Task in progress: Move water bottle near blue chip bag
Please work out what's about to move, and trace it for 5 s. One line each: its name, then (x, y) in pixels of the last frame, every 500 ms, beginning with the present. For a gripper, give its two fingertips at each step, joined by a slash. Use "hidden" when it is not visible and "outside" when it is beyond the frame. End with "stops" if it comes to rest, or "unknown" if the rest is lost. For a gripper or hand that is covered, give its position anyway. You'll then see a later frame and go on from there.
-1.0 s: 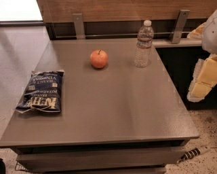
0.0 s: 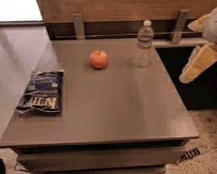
robot gripper: (183, 81)/(189, 26) (165, 64)/(183, 21) (153, 58)/(174, 23) (145, 54)/(168, 25) (144, 53)/(168, 27) (142, 50)/(164, 30) (141, 47)/(158, 32) (139, 43)/(152, 34) (138, 42)/(150, 35) stops

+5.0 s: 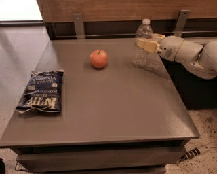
clear plastic water bottle: (142, 44) (144, 39) (144, 34) (134, 41) (114, 54) (96, 64) (78, 74) (72, 77) (69, 78) stops
robot gripper: (137, 41)/(148, 35) (137, 37)/(149, 30) (137, 33)/(150, 25) (126, 41)/(140, 31) (105, 55)/(119, 43) (87, 66)/(99, 52) (68, 77)/(79, 60) (62, 80)/(72, 63) (59, 81)/(68, 64) stops

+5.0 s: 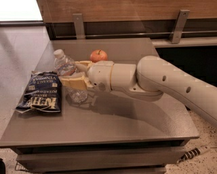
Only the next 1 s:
clear plastic water bottle: (70, 77) (63, 81) (46, 96)
robot gripper: (60, 80)/(69, 64) (58, 85)/(72, 61) (56, 99)/(81, 56)

